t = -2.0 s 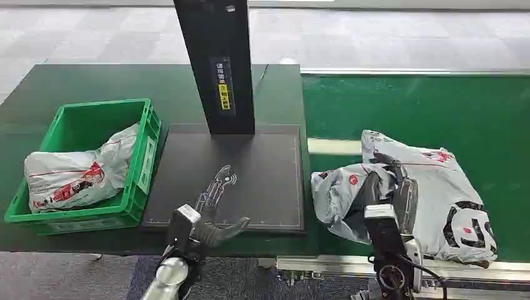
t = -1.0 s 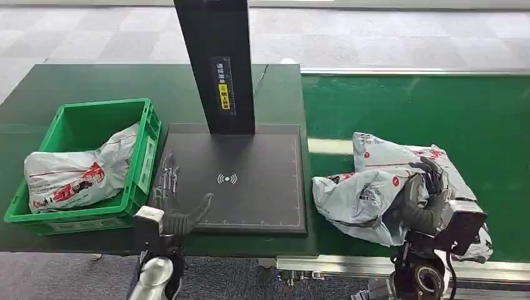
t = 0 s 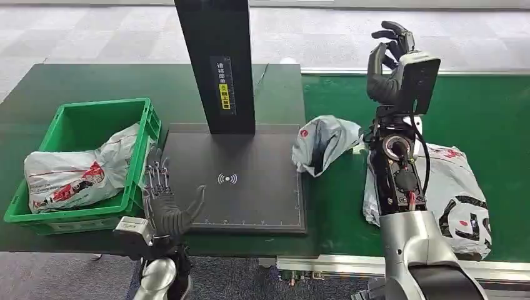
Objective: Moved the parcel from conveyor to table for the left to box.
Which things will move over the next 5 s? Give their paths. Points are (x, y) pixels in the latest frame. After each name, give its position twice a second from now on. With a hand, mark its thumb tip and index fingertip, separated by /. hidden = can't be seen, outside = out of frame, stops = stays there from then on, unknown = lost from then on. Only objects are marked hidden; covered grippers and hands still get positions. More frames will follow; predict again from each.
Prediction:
small grey plastic parcel with red print: (326, 144) (338, 172) (339, 183) (337, 182) (336, 181) (336, 185) (339, 186) (336, 163) (299, 153) (256, 187) (255, 186)
large white parcel with black logo: (428, 197) (423, 195) (419, 193) (416, 192) (413, 191) (412, 193) (417, 197) (422, 202) (419, 205) (410, 204) (403, 204)
left robot hand: (204, 186)/(157, 148) (204, 186)/(158, 148) (205, 187)/(159, 148) (205, 190)/(161, 150) (208, 191)/(164, 151) (210, 189)/(167, 149) (210, 190)/(168, 152) (208, 190)/(166, 152) (208, 185)/(166, 146) (212, 182)/(171, 142) (209, 184)/(167, 145)
right robot hand: (383, 45)/(372, 35) (376, 44)/(365, 34) (359, 76)/(352, 63) (324, 159)/(324, 134) (322, 187)/(327, 162) (324, 194)/(331, 176) (324, 186)/(336, 173) (328, 153)/(343, 140) (302, 146)/(306, 127) (247, 182)/(241, 155) (243, 181)/(241, 134)

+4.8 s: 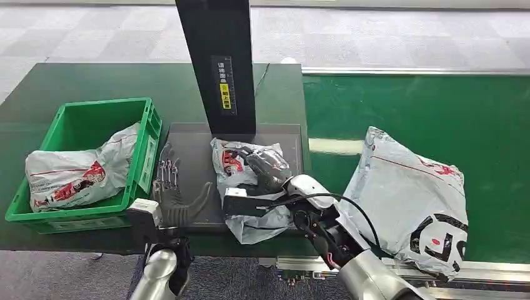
small grey plastic parcel with red print: (251, 190) (260, 181) (267, 177) (268, 190) (269, 199) (273, 198) (271, 197) (258, 196) (230, 188) (178, 172) (111, 168)
large white parcel with black logo: (406, 204) (400, 204) (393, 203) (387, 203) (381, 202) (379, 201) (377, 199) (376, 198) (375, 197) stops
left robot hand: (211, 182)/(169, 143) (205, 186)/(164, 148) (216, 192)/(176, 148) (232, 200)/(199, 149) (249, 209)/(232, 160) (254, 214)/(251, 182) (250, 213)/(249, 191) (236, 204)/(227, 182) (203, 196)/(188, 173) (143, 187)/(124, 164) (74, 197)/(51, 176)
right robot hand: (240, 186)/(230, 150) (248, 174)/(257, 111) (266, 158)/(290, 99) (285, 145)/(326, 97) (301, 139)/(351, 97) (299, 142)/(350, 100) (297, 144)/(348, 102) (297, 147)/(347, 105) (298, 148)/(348, 107) (300, 147)/(351, 108) (301, 148)/(352, 110)

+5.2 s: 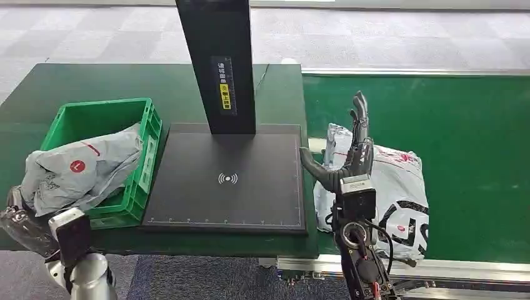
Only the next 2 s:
small grey plastic parcel with red print: (79, 171) (98, 191) (112, 189) (118, 188) (119, 188)
left robot hand: (45, 206)/(19, 187) (86, 202)/(66, 193) (107, 200)/(89, 186) (132, 196)/(104, 165) (149, 176)/(87, 149)
right robot hand: (301, 148)/(352, 111) (301, 150)/(351, 113) (299, 151)/(348, 113) (297, 152)/(345, 112) (301, 160)/(347, 122)

